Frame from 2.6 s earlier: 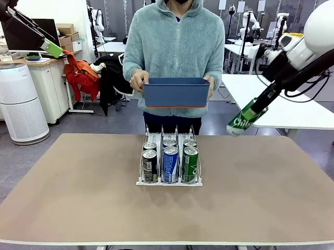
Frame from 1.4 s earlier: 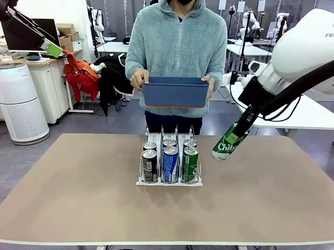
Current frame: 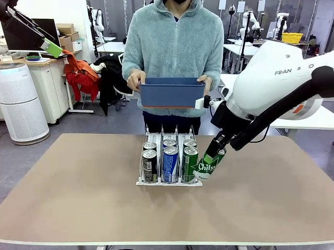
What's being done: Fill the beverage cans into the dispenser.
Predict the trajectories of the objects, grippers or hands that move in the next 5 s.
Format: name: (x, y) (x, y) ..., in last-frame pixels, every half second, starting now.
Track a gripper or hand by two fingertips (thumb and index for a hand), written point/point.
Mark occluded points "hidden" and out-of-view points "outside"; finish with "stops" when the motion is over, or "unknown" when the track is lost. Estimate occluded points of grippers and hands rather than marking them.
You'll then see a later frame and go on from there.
green Chilsung can: (209, 164) (204, 165) (194, 160) (192, 156) (192, 166) stops
green Chilsung can: (190, 165) (190, 165) (187, 159) (187, 154) (187, 156) stops
green Chilsung can: (189, 156) (189, 156) (189, 152) (188, 147) stops
robot's right gripper: (213, 157)/(205, 164) (207, 160)/(200, 166) (197, 155)/(189, 160) (194, 150)/(186, 155) (193, 160)/(186, 166) (195, 156)/(184, 166) (197, 151)/(185, 160) (197, 150)/(185, 160) (195, 148)/(185, 158) (205, 110)/(195, 119) (234, 79)/(226, 85)

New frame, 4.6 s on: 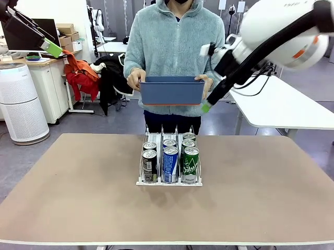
black Pepsi can: hidden hidden hidden hidden hidden (169, 69) (160, 55) (137, 48) (100, 56) (95, 65) (94, 69)
blue plastic bin: (172, 91) (171, 91) (172, 91) (171, 88) (171, 85) (173, 84) (175, 84) (176, 82) (178, 82) (180, 86) (181, 87)
hand on the left: (143, 81)/(139, 87) (141, 81)/(138, 87) (146, 81)/(137, 84) (154, 77)/(150, 81) (162, 74)/(163, 78) (168, 66)/(172, 71) (156, 54)/(163, 58) (134, 47)/(133, 54) (112, 58)/(95, 65) (110, 68)/(87, 73) (109, 71)/(85, 75)
hand on the right: (195, 79)/(204, 92) (194, 78)/(202, 93) (196, 77)/(204, 93) (197, 74)/(204, 91) (198, 72)/(204, 89) (199, 71)/(205, 89) (200, 70)/(208, 87) (201, 69)/(209, 86) (201, 68)/(211, 85) (202, 70)/(213, 87) (202, 71)/(213, 88)
robot's right gripper: (211, 103)/(202, 112) (240, 71)/(232, 77) (271, 48)/(260, 55) (284, 47)/(270, 55) (287, 38)/(273, 45) (300, 17)/(290, 19) (299, 16)/(290, 17) (301, 14)/(291, 14) stops

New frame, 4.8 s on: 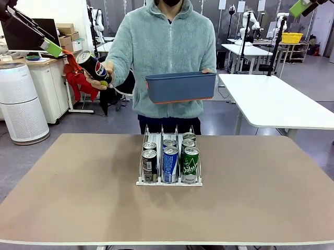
hand on the right: (202, 72)/(213, 88) (202, 70)/(213, 87) (205, 72)/(214, 89) (206, 73)/(216, 90) stops
robot's left gripper: (59, 53)/(53, 42) (59, 53)/(53, 42) (59, 54)/(53, 42) (66, 59)/(55, 47) (77, 62)/(67, 50) (78, 63)/(67, 50) (86, 68)/(76, 55) (91, 69)/(81, 57) (95, 70)/(85, 59) (96, 71)/(90, 64) (96, 70)/(92, 65)

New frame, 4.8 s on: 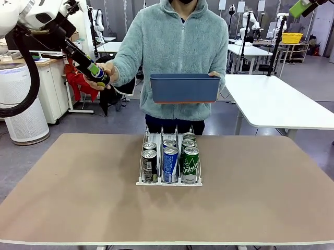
black Pepsi can: (92, 70) (91, 70) (90, 71) (90, 71) (90, 71) (90, 72) (90, 72) (92, 73) (96, 77) (109, 90) (123, 110)
hand on the left: (108, 72)/(85, 76) (107, 72)/(83, 76) (106, 73)/(82, 77) (106, 73)/(82, 77) (106, 73)/(82, 77) (108, 69)/(80, 78) (111, 68)/(77, 84) (120, 74)/(97, 93) (143, 72)/(141, 95) (148, 70)/(149, 94) (148, 71)/(149, 94)
robot's left gripper: (95, 69)/(93, 67) (96, 70)/(90, 64) (95, 71)/(90, 64) (95, 71)/(90, 64) (95, 71)/(90, 64) (95, 71)/(90, 65) (95, 72)/(90, 65) (95, 72)/(90, 65) (98, 75)/(93, 68) (114, 89)/(111, 81) (126, 110)/(125, 102)

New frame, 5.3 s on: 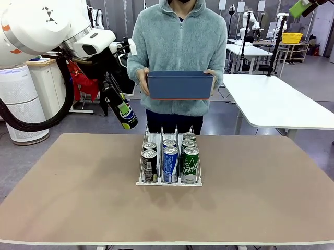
black Pepsi can: (124, 111) (126, 113) (144, 129) (149, 147) (151, 163) (150, 165) (147, 167) (145, 165) (146, 160) (147, 155) (151, 165)
black Pepsi can: (150, 166) (150, 166) (150, 166) (150, 166) (150, 166) (150, 166) (150, 166) (152, 164) (153, 160) (153, 156) (153, 156)
black Pepsi can: (150, 158) (150, 158) (150, 158) hidden hidden hidden (150, 158) (151, 157) (151, 153) (151, 149) (152, 149)
robot's left gripper: (127, 111)/(125, 103) (129, 113)/(127, 105) (149, 127)/(144, 118) (156, 150)/(150, 139) (157, 165)/(151, 155) (157, 167)/(151, 157) (153, 171)/(148, 161) (151, 167)/(145, 157) (151, 161)/(145, 153) (153, 157)/(147, 150) (157, 165)/(151, 157)

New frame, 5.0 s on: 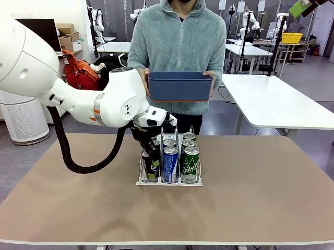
hand on the left: (148, 72)/(149, 95) (148, 71)/(149, 94) (147, 71)/(149, 94) (147, 71)/(149, 94) (148, 72)/(149, 94) (152, 73)/(153, 91) (157, 74)/(159, 85) (163, 75)/(166, 80) (164, 69)/(168, 71) (161, 57)/(167, 60) (159, 46)/(166, 48)
robot's left gripper: (157, 165)/(151, 157) (158, 167)/(152, 159) (157, 167)/(152, 159) (158, 168)/(151, 158) (155, 165)/(146, 151) (155, 164)/(145, 150) (155, 162)/(146, 148) (128, 129)/(121, 116) (101, 98)/(98, 85) (100, 72)/(94, 58) (101, 74)/(95, 61)

